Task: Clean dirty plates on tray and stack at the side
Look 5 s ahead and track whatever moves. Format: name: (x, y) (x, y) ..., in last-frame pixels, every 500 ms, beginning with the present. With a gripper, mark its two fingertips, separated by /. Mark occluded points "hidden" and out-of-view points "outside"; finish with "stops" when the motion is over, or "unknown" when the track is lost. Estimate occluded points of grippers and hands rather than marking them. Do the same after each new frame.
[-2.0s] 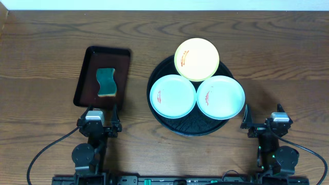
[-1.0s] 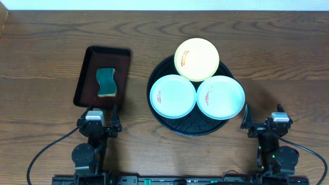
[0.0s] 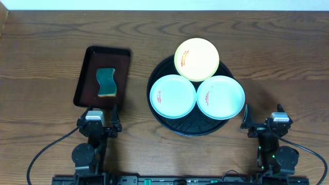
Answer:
robot's left gripper: (95, 101)/(118, 103) (97, 100)/(120, 103) (120, 104)/(139, 123) (109, 88)/(133, 102) (90, 56)/(115, 59) (90, 50)/(113, 50) (95, 64)/(114, 60) (100, 71)/(118, 67) (99, 74)/(115, 69) (101, 78)/(116, 73) (103, 77)/(117, 72)

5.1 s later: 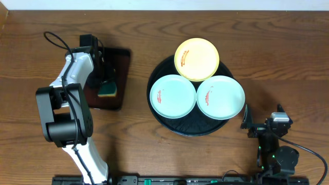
green and yellow sponge: (106, 82) (108, 81) (102, 67) (94, 46) (90, 48) (94, 61) (107, 67) (124, 70) (140, 73) (162, 88) (173, 96)
robot's left gripper: (103, 77)/(116, 72) (110, 74)/(111, 74) (102, 55)/(103, 54) (93, 35)/(95, 35) (95, 47)/(96, 46) (86, 34)/(88, 33) (86, 46)/(87, 45) (96, 66)/(98, 66) (123, 50)/(125, 50) (178, 89)/(179, 89) (180, 89)/(182, 88)

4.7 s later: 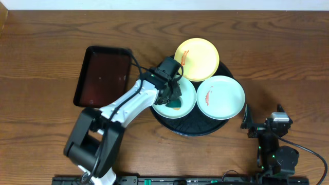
green and yellow sponge: (172, 97) (174, 95) (174, 96) (174, 96) (174, 96) (174, 96) (171, 97) (167, 97) (158, 90) (160, 92) (156, 96)
pale green plate: (173, 96) (173, 96) (173, 97) (173, 97) (173, 97) (173, 97) (170, 96) (166, 95) stops
pale green plate: (221, 98) (221, 98) (221, 98) (221, 98) (220, 98) (220, 98) (216, 102) (213, 106) (213, 107) stops
round black tray: (192, 94) (192, 94) (192, 94) (192, 94) (192, 94) (192, 94) (190, 95) (187, 96) stops
robot's left gripper: (179, 91)/(180, 91) (180, 89)/(182, 88) (180, 89)/(181, 89) (179, 90)/(181, 90) (179, 90)/(181, 90) (179, 90)/(181, 90) (183, 88)/(185, 87) (174, 93)/(175, 92) (151, 84)/(153, 84) (173, 85)/(174, 84) (155, 90)/(156, 90)
robot's right gripper: (248, 105)/(277, 105) (244, 105)/(273, 103) (241, 100)/(268, 90) (218, 74)/(227, 73) (191, 80)/(198, 78) (188, 88)/(192, 87) (191, 88)/(191, 88) (190, 89)/(190, 89) (187, 91)/(187, 91) stops

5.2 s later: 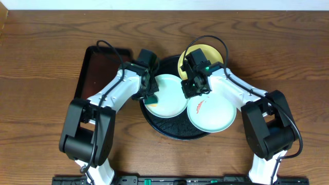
green and yellow sponge: (151, 95) (154, 89) (147, 90) (131, 79) (108, 81) (101, 84) (103, 86) stops
pale green plate: (166, 96) (167, 97) (167, 97) (169, 92) (174, 78) (175, 75) (178, 74) (228, 67) (259, 68) (259, 76) (259, 79)
robot's left gripper: (152, 88)/(154, 87) (170, 88)/(172, 88) (155, 92)/(156, 91) (124, 64)/(126, 64) (96, 70)/(98, 69) (100, 76)/(101, 76) stops
robot's right gripper: (188, 92)/(188, 92) (189, 92)/(189, 92) (189, 93)/(189, 93) (188, 93)/(188, 93) (192, 75)/(192, 75) (181, 67)/(181, 67) (183, 70)/(183, 70) (248, 65)/(248, 65) (281, 82)/(284, 84) (237, 66)/(254, 74) (213, 75)/(224, 79)

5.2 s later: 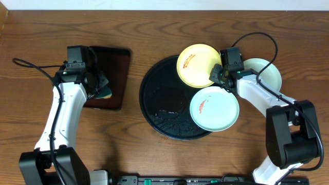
green and yellow sponge: (103, 87) (104, 86) (104, 86) (112, 85) (131, 87) (140, 89) (140, 89) (140, 89) (141, 89) stops
pale green plate: (214, 109) (214, 109) (214, 109) (214, 109) (214, 109) (213, 108) (213, 105) (212, 99) (213, 99) (214, 100) (213, 102)
yellow plate: (199, 66) (177, 76) (169, 91) (164, 100) (164, 100) stops
robot's left gripper: (100, 77)/(101, 76) (101, 76)/(102, 75) (102, 76)/(103, 75) (112, 74)/(113, 73) (140, 80)/(142, 80) (144, 81)/(145, 81) (144, 81)/(145, 81) (143, 82)/(145, 81) (146, 83)/(147, 82) stops
robot's right gripper: (216, 73)/(221, 75) (200, 76)/(200, 76) (186, 97)/(186, 97) (186, 111)/(186, 111) (186, 106)/(186, 106) (182, 99)/(190, 97) (186, 99)/(193, 99) (188, 97)/(190, 97) (181, 90)/(192, 88) (183, 90)/(188, 89) (183, 87)/(183, 87)

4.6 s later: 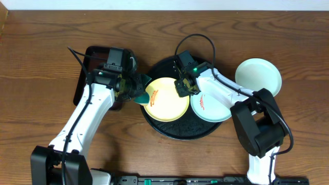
green and yellow sponge: (142, 90) (143, 90) (146, 92) (149, 95) (156, 94) (160, 94) (156, 94) (147, 87) (154, 88) (158, 92) (156, 94)
pale green plate: (214, 100) (213, 102) (213, 102) (213, 103) (213, 103) (212, 104) (212, 106) stops
yellow plate: (166, 99) (164, 97) (165, 95) (166, 94) (165, 92) stops
robot's left gripper: (146, 83)/(147, 82) (147, 83)/(149, 83) (152, 86)/(153, 86) (155, 88)/(156, 87) (159, 91)/(160, 91) (165, 87)/(166, 87) (160, 88)/(162, 88) (144, 76)/(145, 76) (161, 82)/(162, 82) (163, 87)/(165, 87) (163, 87)/(165, 87)
robot's right gripper: (184, 89)/(186, 89) (183, 86)/(183, 86) (184, 83)/(184, 83) (183, 81)/(183, 81) (183, 80)/(183, 80) (183, 82)/(183, 82) stops

